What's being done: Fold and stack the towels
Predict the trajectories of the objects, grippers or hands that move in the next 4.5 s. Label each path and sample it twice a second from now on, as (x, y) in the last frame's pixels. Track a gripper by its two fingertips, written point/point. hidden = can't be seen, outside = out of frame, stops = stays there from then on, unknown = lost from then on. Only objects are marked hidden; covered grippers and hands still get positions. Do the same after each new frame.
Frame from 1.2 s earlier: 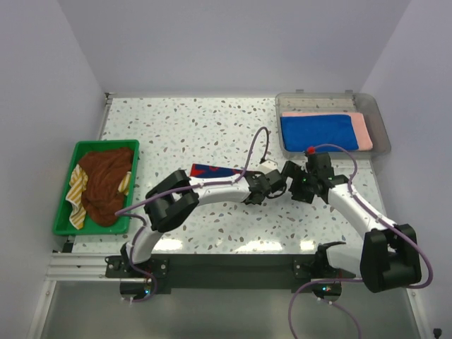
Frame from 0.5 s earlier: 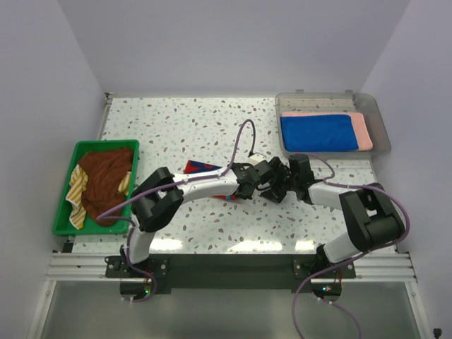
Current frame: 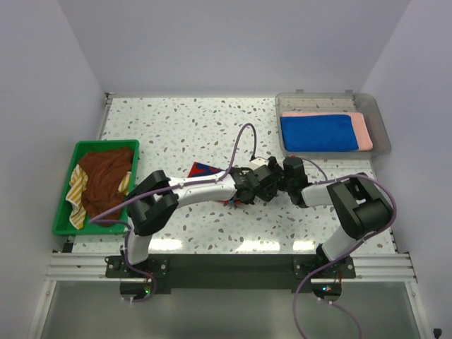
red and blue patterned towel: (222, 184) (225, 184) (244, 165) (263, 146) (283, 136) (306, 129) (316, 130) stops
robot's left gripper: (243, 197)/(244, 197) (247, 195)/(248, 196) (236, 191)/(259, 199) (175, 162)/(199, 161) (149, 173)/(173, 169) (149, 176)/(173, 173) (149, 177)/(172, 173) (146, 170)/(170, 166) (105, 165)/(134, 157) (99, 196)/(125, 188)
robot's right gripper: (243, 174)/(251, 190) (245, 183)/(250, 191) (251, 183)/(251, 183) (270, 140)/(271, 140) (314, 113)/(315, 113) (331, 113)/(332, 113) (334, 121)/(347, 116) (345, 110)/(372, 111) (354, 155)/(387, 166) (352, 185)/(384, 193)

